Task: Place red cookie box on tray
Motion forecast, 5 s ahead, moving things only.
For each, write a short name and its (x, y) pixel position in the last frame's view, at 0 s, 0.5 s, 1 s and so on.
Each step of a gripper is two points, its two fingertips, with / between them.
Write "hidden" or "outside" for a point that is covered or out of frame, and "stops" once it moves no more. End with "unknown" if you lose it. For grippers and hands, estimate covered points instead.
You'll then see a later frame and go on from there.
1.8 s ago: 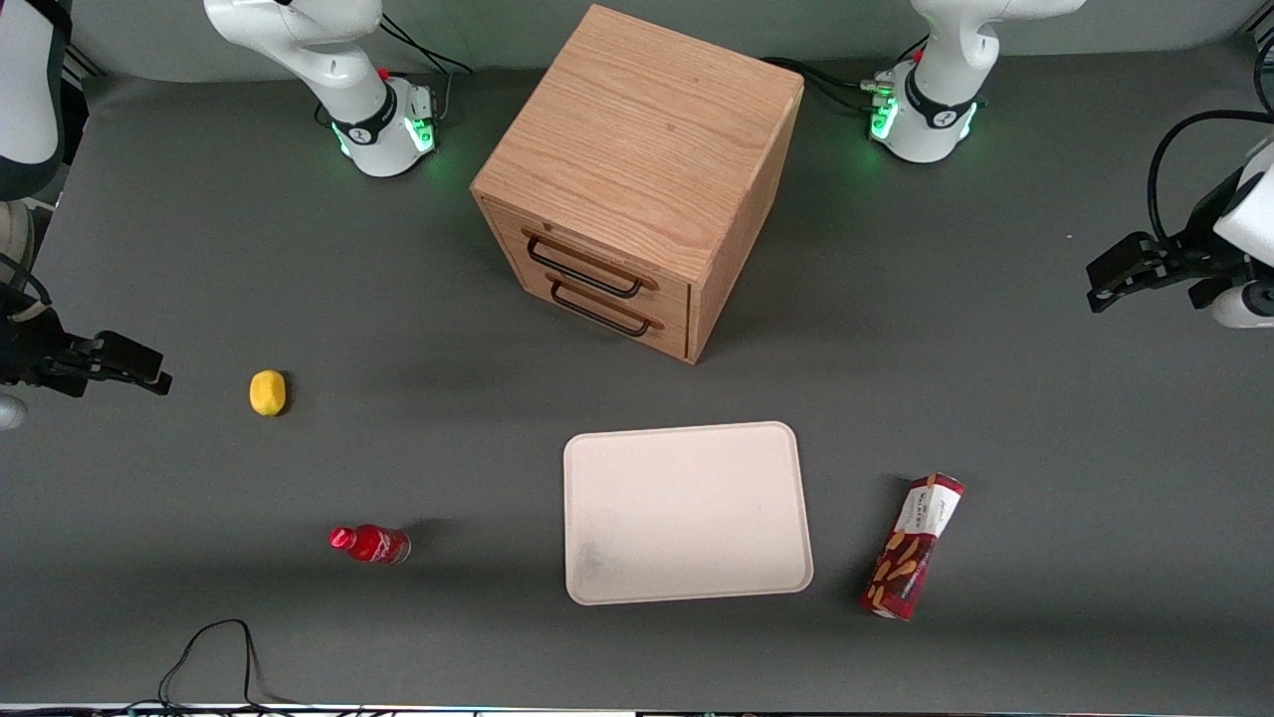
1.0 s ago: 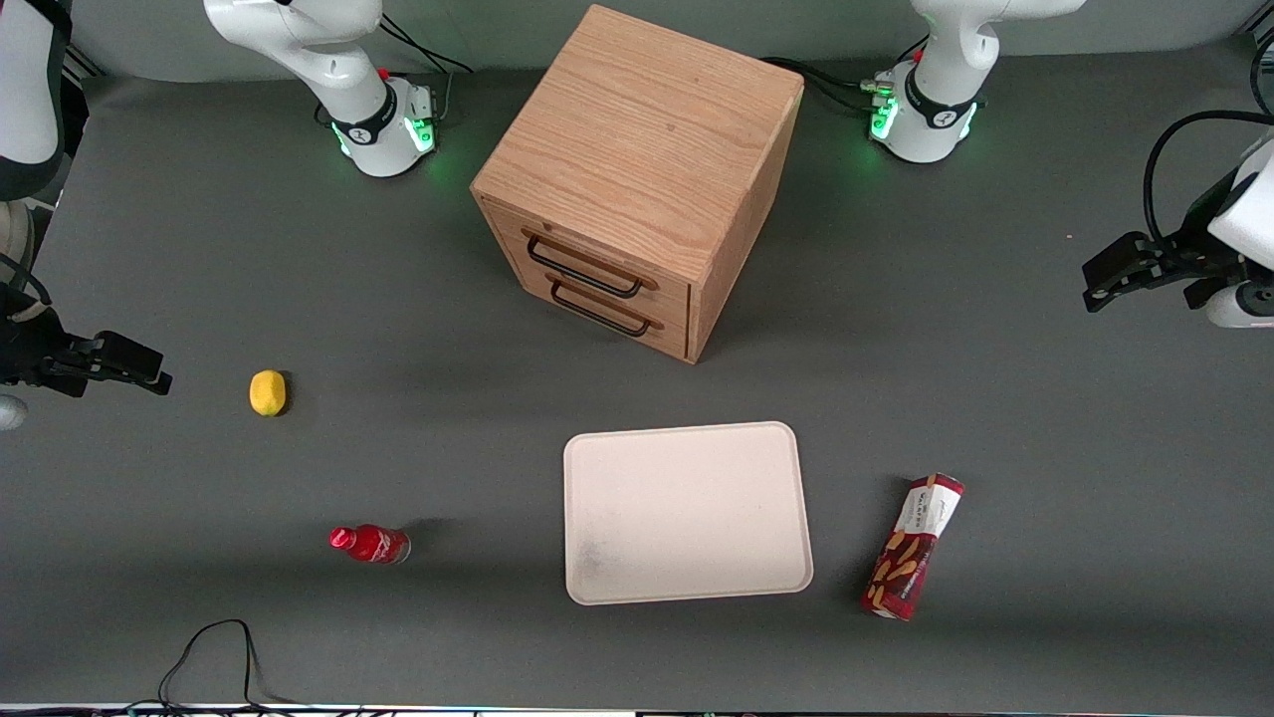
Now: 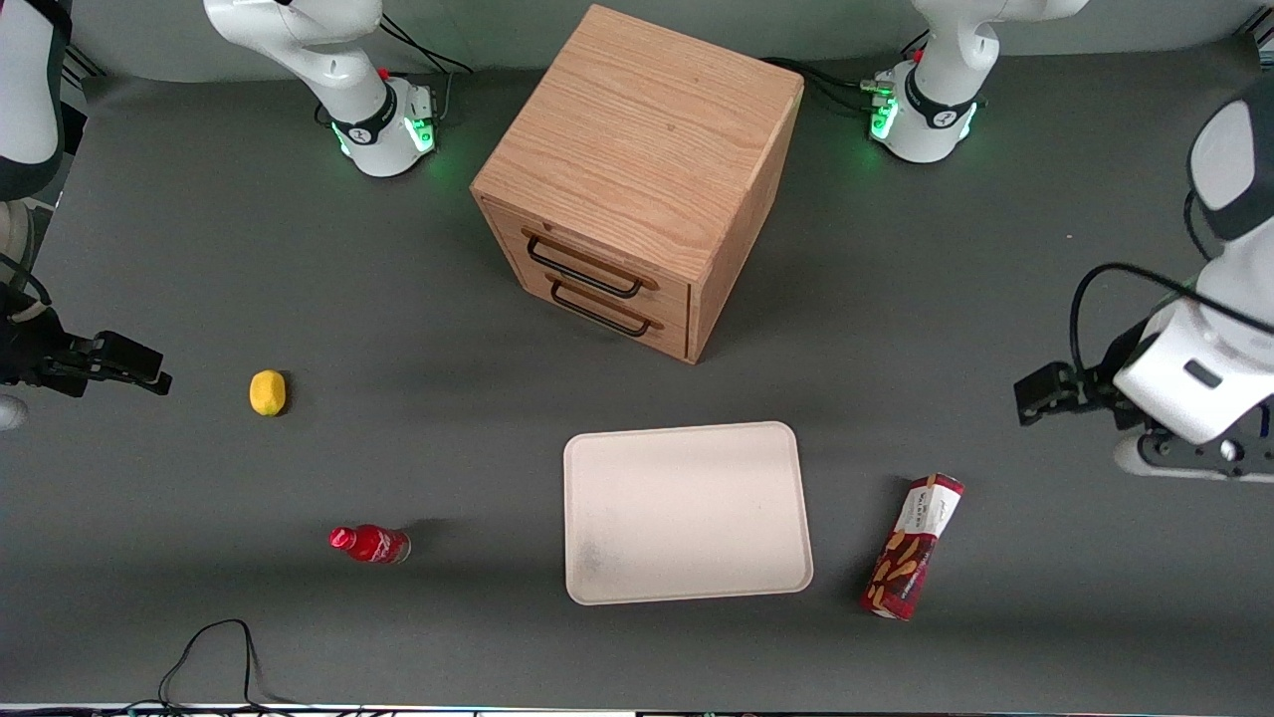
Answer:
gripper: (1025, 415)/(1114, 419) (995, 475)/(1080, 478) (987, 469)/(1075, 486) (981, 470)/(1067, 508) (978, 467)/(1060, 507) (941, 503)/(1013, 541) (914, 521)/(978, 556) (896, 524)/(954, 556) (890, 530)/(947, 561) (908, 541)/(933, 556) (924, 549)/(926, 550)

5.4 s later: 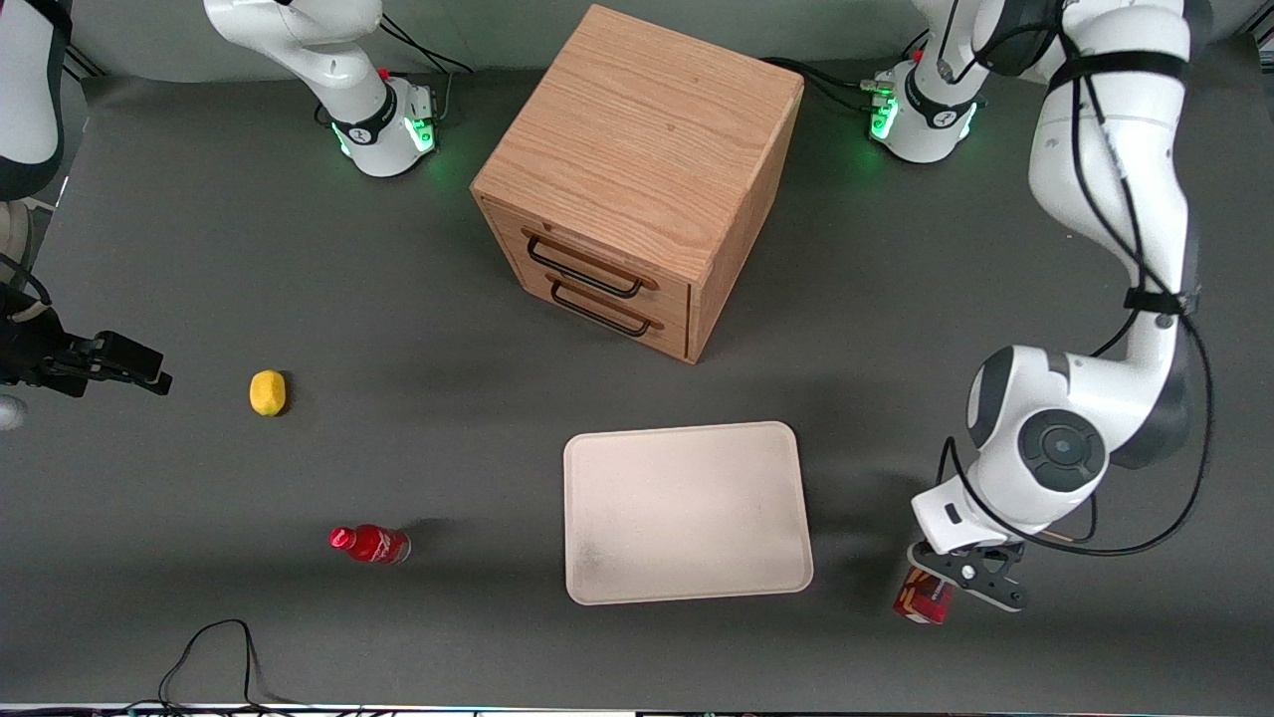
red cookie box: (944, 548) (987, 499) (1009, 454) (966, 431) (888, 413) (833, 409) (817, 437) (792, 478) (784, 490) stops
gripper: (949, 544)/(952, 545) (990, 495)/(993, 497) (1026, 443)/(1029, 445) (981, 432)/(984, 433) (884, 411)/(887, 411) (830, 400)/(833, 399) (810, 433)/(813, 432) (786, 468)/(788, 467) (777, 484)/(780, 483) (773, 491)/(775, 490) (765, 497)/(784, 493)

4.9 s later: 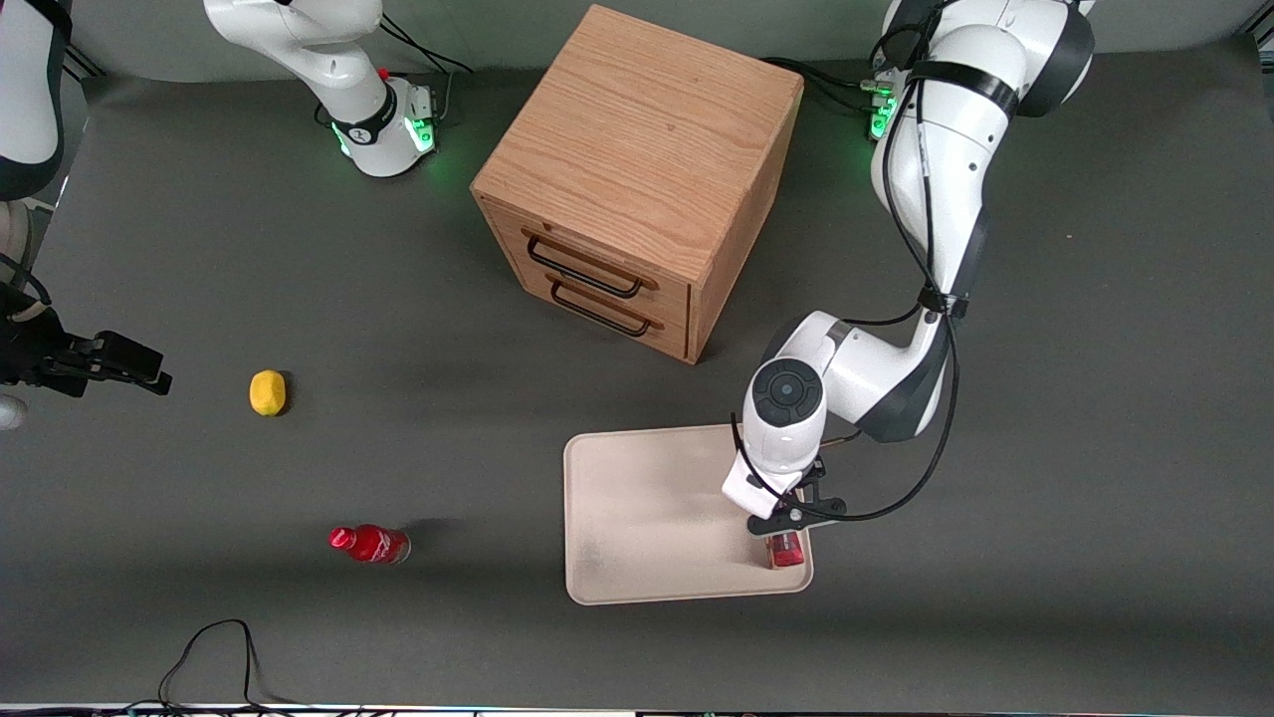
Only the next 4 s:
gripper: (769, 494)/(778, 492) (751, 503)/(806, 491) (780, 497)/(846, 478) (819, 436)/(899, 419) (895, 376)/(988, 376) (1013, 352)/(1109, 356) (1085, 314)/(1181, 310) (1093, 295)/(1187, 288) (1098, 294)/(1192, 293)

